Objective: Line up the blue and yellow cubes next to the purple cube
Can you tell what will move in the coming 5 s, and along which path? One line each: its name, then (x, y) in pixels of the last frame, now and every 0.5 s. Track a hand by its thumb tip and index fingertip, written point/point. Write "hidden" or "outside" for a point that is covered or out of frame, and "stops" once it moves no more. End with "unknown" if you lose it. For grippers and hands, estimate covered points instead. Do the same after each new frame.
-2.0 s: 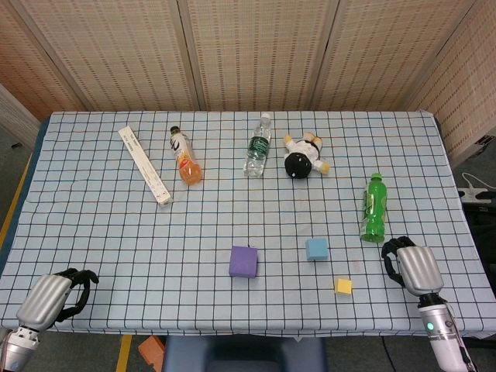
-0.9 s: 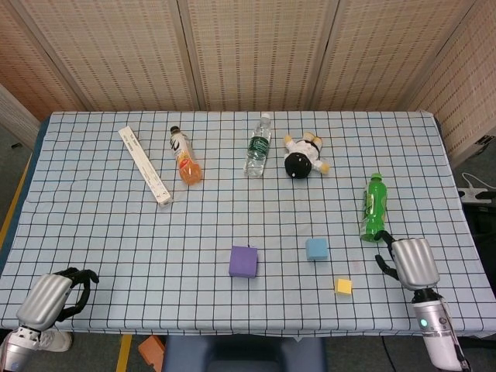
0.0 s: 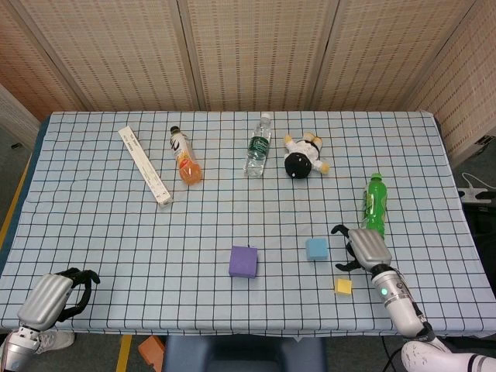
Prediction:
blue cube: (317, 250) (317, 250) (317, 250) (312, 249) (291, 251) (272, 256) (268, 259) stops
right robot hand: (336, 265)/(332, 232) (322, 262)/(318, 235) (317, 259)/(315, 236) (311, 258)/(312, 236) (291, 259)/(291, 238) (272, 265)/(271, 244) (268, 268)/(267, 247) (269, 271)/(267, 249) (267, 273)/(264, 251) (265, 273)/(261, 250) (274, 272)/(264, 232)

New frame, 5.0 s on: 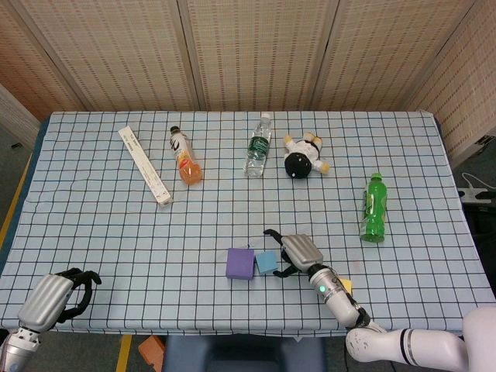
right robot hand: (274, 272)/(264, 232) (288, 262)/(281, 237) (286, 255)/(277, 257) (285, 259)/(276, 262) (282, 260)/(274, 265) (281, 258)/(272, 263) (277, 260)/(267, 265) (289, 248)/(284, 240) (329, 272)/(323, 253) (348, 292)/(341, 269) (353, 300)/(346, 276)

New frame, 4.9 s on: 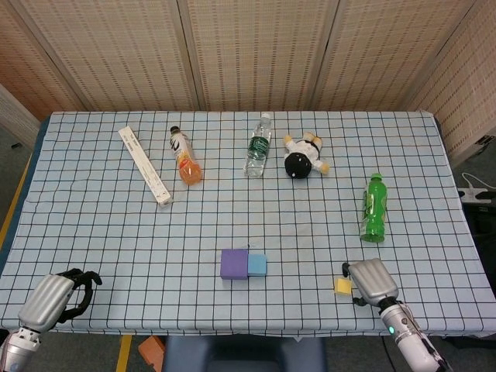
yellow cube: (343, 287) (343, 287) (343, 288) (343, 289) (343, 290) (342, 289) (342, 289) (341, 290) (325, 279) (298, 269) (288, 263)
right robot hand: (353, 300)/(346, 276) (353, 300)/(345, 277) (353, 301)/(345, 279) (351, 298)/(346, 281) (350, 295)/(346, 281) (348, 296)/(339, 275) (346, 297)/(339, 278) (344, 299)/(337, 280) (330, 287)/(323, 269) (304, 277)/(298, 260) (293, 271)/(288, 254)

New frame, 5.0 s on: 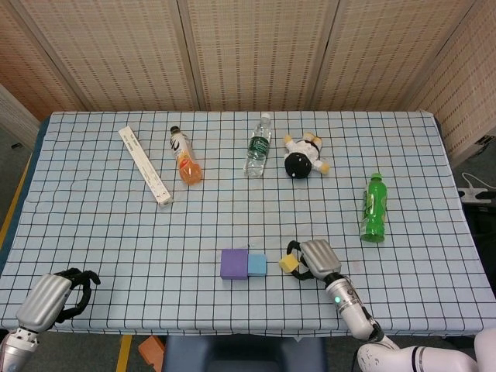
yellow cube: (288, 263) (281, 260) (278, 260) (275, 259) (275, 262) (275, 263) (275, 263) (275, 265) stops
right robot hand: (293, 271)/(288, 254) (284, 268)/(283, 250) (281, 268)/(280, 251) (278, 267)/(278, 249) (281, 270)/(278, 245) (288, 270)/(283, 243) (295, 263)/(286, 251) (295, 261)/(283, 262) (294, 262)/(283, 266) (293, 265)/(282, 269) (290, 267)/(280, 271)

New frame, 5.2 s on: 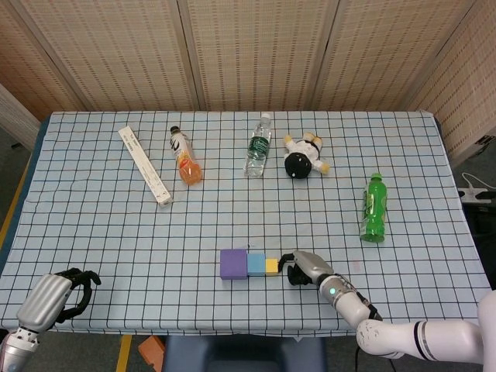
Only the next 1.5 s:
right robot hand: (290, 267)/(280, 271) (289, 266)/(278, 270) (298, 266)/(288, 264) (332, 259)/(325, 237)

